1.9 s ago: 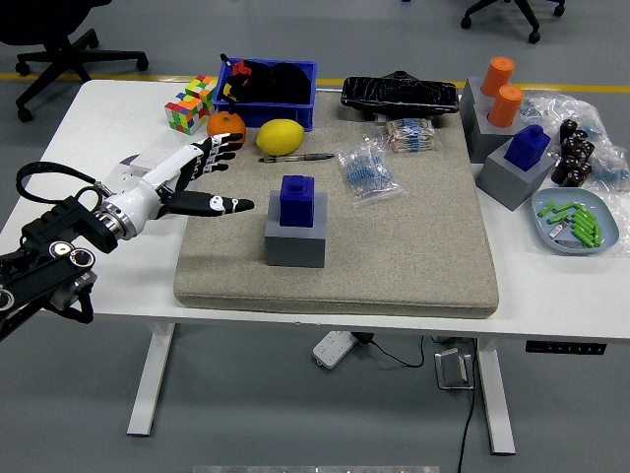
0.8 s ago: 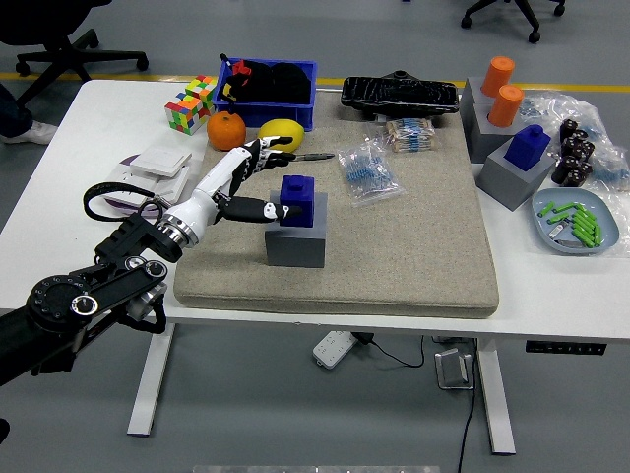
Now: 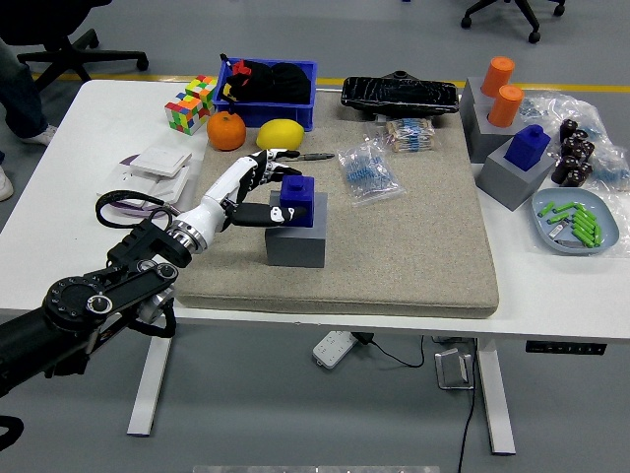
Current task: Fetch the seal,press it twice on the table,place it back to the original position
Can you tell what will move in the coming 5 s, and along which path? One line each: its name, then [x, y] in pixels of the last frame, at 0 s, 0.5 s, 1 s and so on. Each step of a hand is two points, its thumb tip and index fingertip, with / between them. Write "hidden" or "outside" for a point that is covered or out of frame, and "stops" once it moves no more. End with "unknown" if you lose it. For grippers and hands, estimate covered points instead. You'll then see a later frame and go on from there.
blue square seal: [296, 201] [296, 201] [296, 202] [293, 186] [245, 155] [199, 195] [210, 209] [216, 221] [216, 229] [217, 230] [213, 205]
five-fingered robot hand: [305, 212]/[300, 154] [307, 214]/[302, 162] [307, 211]/[303, 168] [304, 189]/[296, 155] [256, 158]/[241, 119] [210, 196]/[198, 166] [221, 208]/[208, 179] [227, 221]/[214, 192] [226, 232]/[214, 202] [226, 234]/[215, 204] [223, 208]/[212, 176]

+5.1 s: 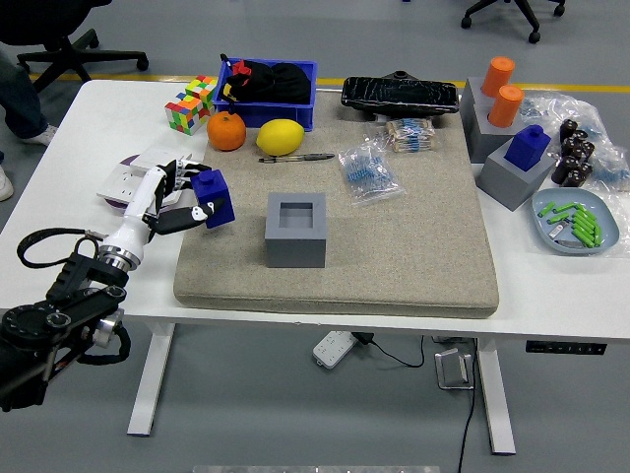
blue square seal: [213, 198] [273, 180] [306, 192] [307, 198] [300, 199] [296, 196] stops
five-fingered robot hand: [222, 201]/[211, 169] [283, 185]/[275, 147] [316, 199]/[314, 161] [317, 206]/[316, 168] [309, 207]/[308, 170] [302, 203]/[302, 167] [302, 203]/[303, 166] [305, 208]/[306, 170] stops

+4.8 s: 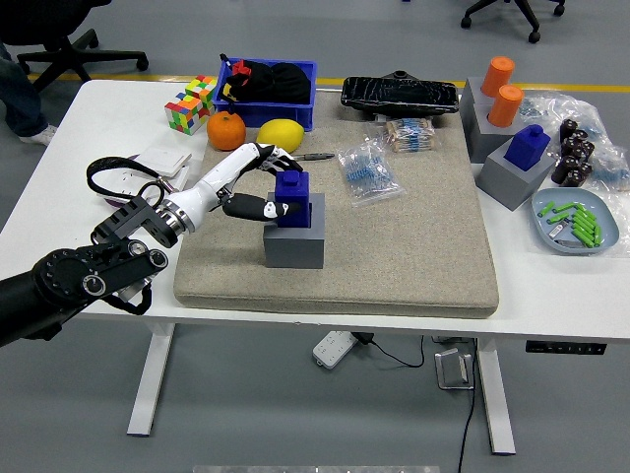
five-fingered robot hand: [300, 207]/[302, 170] [303, 210]/[304, 173] [302, 210]/[303, 174] [300, 218]/[305, 159] [293, 167]/[276, 109] [149, 120]/[107, 79] [73, 154]/[30, 123] [70, 158]/[30, 128] [69, 158]/[33, 129] [65, 154]/[29, 126] [62, 151]/[25, 124]

